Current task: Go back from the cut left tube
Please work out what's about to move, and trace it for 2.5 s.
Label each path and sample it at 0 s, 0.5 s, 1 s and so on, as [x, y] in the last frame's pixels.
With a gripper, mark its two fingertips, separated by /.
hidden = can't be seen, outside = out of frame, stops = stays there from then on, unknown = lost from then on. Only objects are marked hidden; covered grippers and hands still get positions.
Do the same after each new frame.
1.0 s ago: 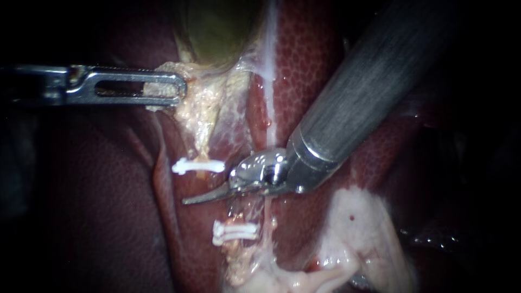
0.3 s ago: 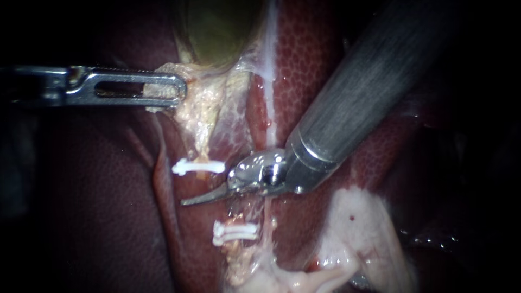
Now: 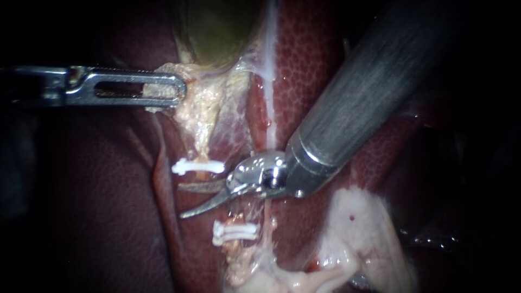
pale cut duct with white clip: [195, 112] [195, 112] [195, 112] [195, 112] [205, 118] [220, 127]
left gripper: [186, 90]/[183, 94] [186, 90]/[183, 94] [186, 90]/[183, 94] [186, 90]/[183, 94] [200, 97]/[196, 102] [223, 111]/[220, 115]
right gripper: [178, 186]/[181, 216] [173, 183]/[177, 220] [222, 199]/[231, 237] [272, 165]/[282, 207] [295, 149]/[305, 193] [300, 144]/[309, 188]

